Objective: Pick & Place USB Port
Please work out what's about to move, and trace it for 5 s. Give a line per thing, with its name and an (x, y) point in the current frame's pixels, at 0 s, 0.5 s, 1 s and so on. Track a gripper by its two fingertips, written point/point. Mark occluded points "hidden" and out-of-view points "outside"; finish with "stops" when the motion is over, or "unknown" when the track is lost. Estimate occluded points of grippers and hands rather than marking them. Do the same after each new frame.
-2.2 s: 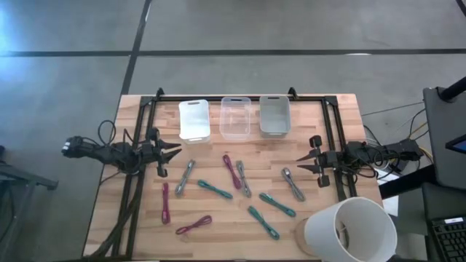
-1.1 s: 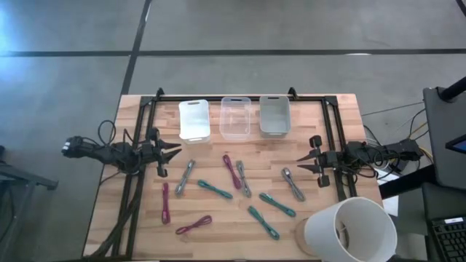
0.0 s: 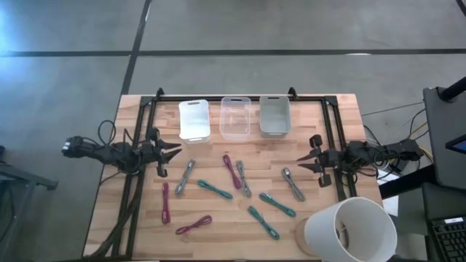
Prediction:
grey coiled USB cable: (185, 178) (185, 178) (185, 178) (185, 178) (185, 178) (185, 178) (186, 176) (192, 167) (198, 136) (199, 125) (198, 123)
robot's left gripper: (181, 146)/(182, 150) (180, 144)/(181, 149) (180, 139)/(182, 149) (188, 145)/(191, 155) (188, 158)/(192, 166) (185, 164)/(190, 172) (185, 168)/(189, 171) (199, 159)/(199, 159) (201, 131)/(202, 131) (195, 111)/(196, 111) (196, 112)/(197, 113)
robot's right gripper: (298, 164)/(297, 161) (300, 151)/(300, 147) (297, 150)/(297, 141) (279, 156)/(280, 147) (269, 164)/(270, 156) stops

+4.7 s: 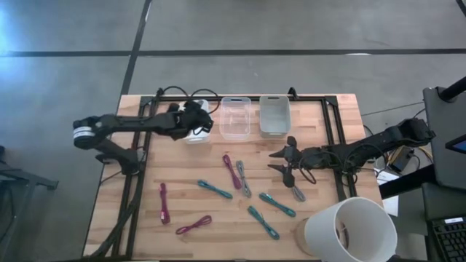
robot's left gripper: (197, 110)/(198, 111) (196, 116)/(197, 116) (196, 118)/(198, 120) (196, 117)/(200, 120) (196, 114)/(200, 117) (208, 138)/(210, 142) (208, 139)/(209, 140) (205, 137)/(208, 144) (205, 139)/(206, 142) (200, 142)/(200, 142) (199, 145)/(199, 145)

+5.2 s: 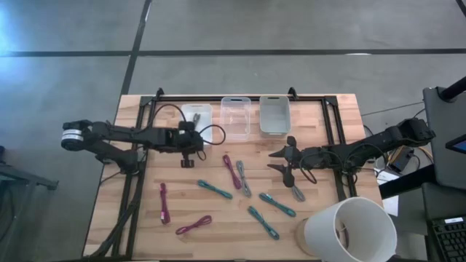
grey coiled USB cable: (243, 179) (243, 179) (243, 179) (243, 179) (243, 179) (243, 179) (243, 179) (243, 179) (244, 180) (243, 177) (218, 155)
maroon coiled USB cable: (232, 172) (232, 172) (232, 172) (232, 172) (232, 172) (232, 172) (232, 172) (232, 172) (232, 172) (224, 176) (223, 177)
robot's left gripper: (198, 144)/(198, 145) (196, 138)/(196, 139) (196, 137)/(196, 138) (196, 133)/(196, 138) (213, 145)/(213, 150) (218, 159)/(218, 164) (228, 163)/(226, 174) (245, 171)/(242, 180) (244, 170)/(241, 178) (241, 173)/(240, 174) (228, 160)/(228, 161)

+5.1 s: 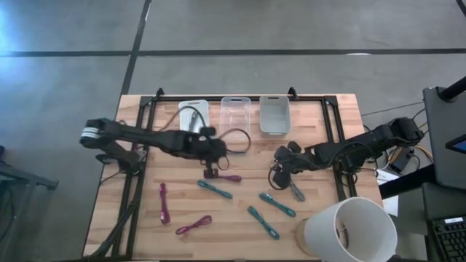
grey coiled USB cable: (211, 150) (196, 127) (191, 120) (191, 119) (195, 123) stops
robot's left gripper: (222, 152)/(222, 154) (191, 130)/(192, 130) (192, 121)/(193, 121) (193, 121)/(194, 122) (196, 127)/(198, 127) (197, 122)/(200, 123) (199, 114)/(202, 116) (215, 122)/(216, 125) (218, 129)/(219, 132) stops
robot's right gripper: (271, 168)/(274, 162) (271, 168)/(274, 162) (271, 168)/(274, 162) (271, 168)/(274, 162) (271, 168)/(274, 162) (272, 168)/(275, 162) (272, 168)/(275, 163) (281, 169)/(286, 164) (286, 177)/(290, 172) (289, 178)/(293, 174) (287, 177)/(288, 177)

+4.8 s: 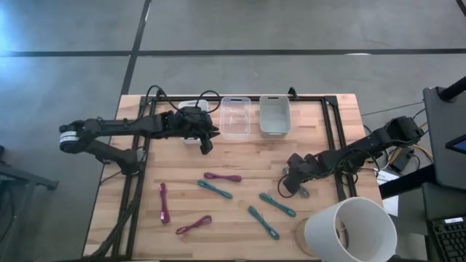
grey coiled USB cable: (295, 183) (285, 175) (266, 154) (253, 140) (252, 140) (252, 140) (250, 141) (251, 142) (248, 141) (224, 127) (197, 110)
robot's left gripper: (218, 129)/(219, 132) (218, 128)/(219, 131) (225, 135)/(226, 138) (230, 141)/(231, 145) (247, 136)/(248, 146) (257, 140)/(258, 151) (257, 137)/(258, 145) (257, 143)/(257, 144) (255, 144)/(255, 145) (224, 128)/(225, 129) (197, 111)/(198, 112)
robot's right gripper: (290, 177)/(291, 175) (276, 172)/(276, 172) (264, 147)/(264, 146) (252, 137)/(252, 137) (251, 136)/(251, 135) (251, 136)/(252, 135) (250, 140)/(250, 139) (250, 141)/(250, 140) (251, 146)/(253, 141) (254, 148)/(256, 144) (254, 148)/(255, 144)

